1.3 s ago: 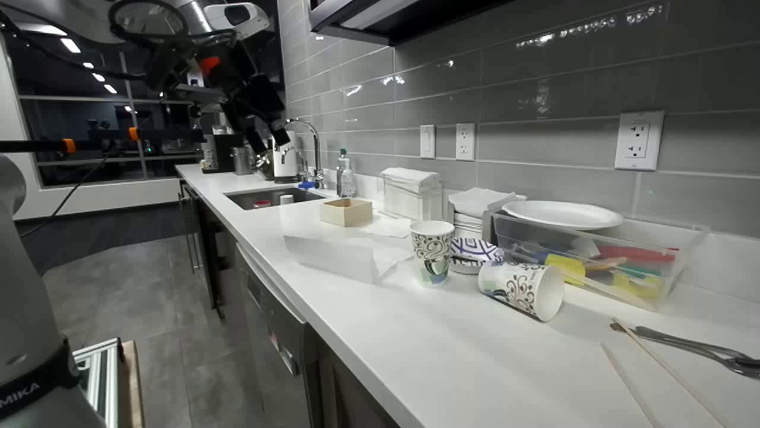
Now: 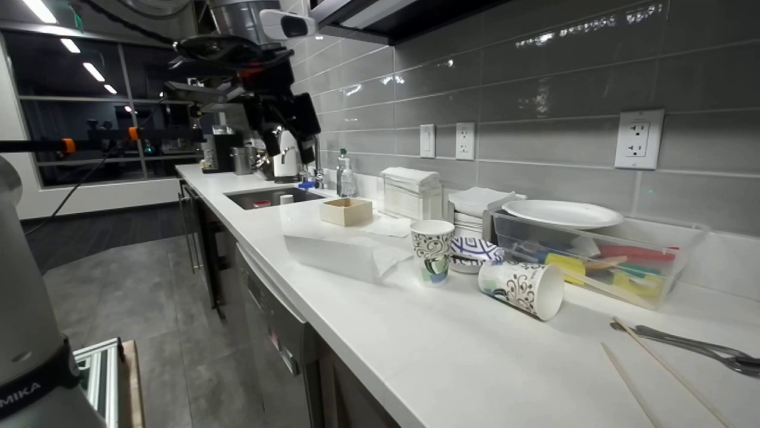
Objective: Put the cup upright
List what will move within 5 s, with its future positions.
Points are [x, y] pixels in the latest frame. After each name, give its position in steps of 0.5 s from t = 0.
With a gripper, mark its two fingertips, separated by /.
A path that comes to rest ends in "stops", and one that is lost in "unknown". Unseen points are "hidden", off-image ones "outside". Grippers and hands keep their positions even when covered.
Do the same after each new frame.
patterned paper cup: [520, 289] [520, 289] [520, 289] [520, 289] [520, 289] [520, 289] [520, 289] [520, 289] [520, 289] [518, 286] [518, 270]
gripper: [310, 164]/[278, 158] [366, 171]/[332, 155] [424, 178]/[385, 157] [486, 204]/[437, 178] [509, 213]/[458, 186] [510, 211]/[459, 184] [532, 235]/[482, 206] [553, 265]/[503, 231] [552, 284]/[510, 245] [528, 274]/[511, 248] [523, 249]/[522, 247]

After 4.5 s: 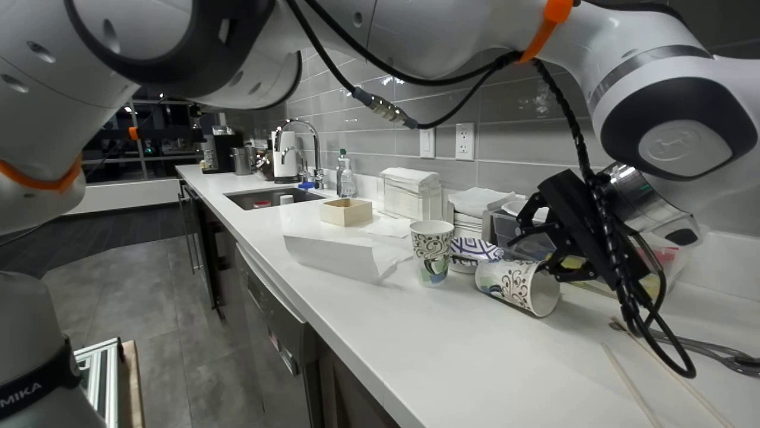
patterned paper cup: [518, 287] [518, 271] [524, 256] [549, 247] [604, 259] [659, 270] [720, 287] [757, 340] [759, 357] stops
gripper: [528, 276]/[510, 248] [523, 249]/[522, 248] [528, 236]/[527, 234] [543, 215]/[541, 213] [581, 226]/[579, 225] [631, 230]/[628, 230] [685, 242]/[682, 242] [733, 288]/[730, 287] [759, 312]/[746, 309] outside/[729, 258] [748, 208]/[646, 200]

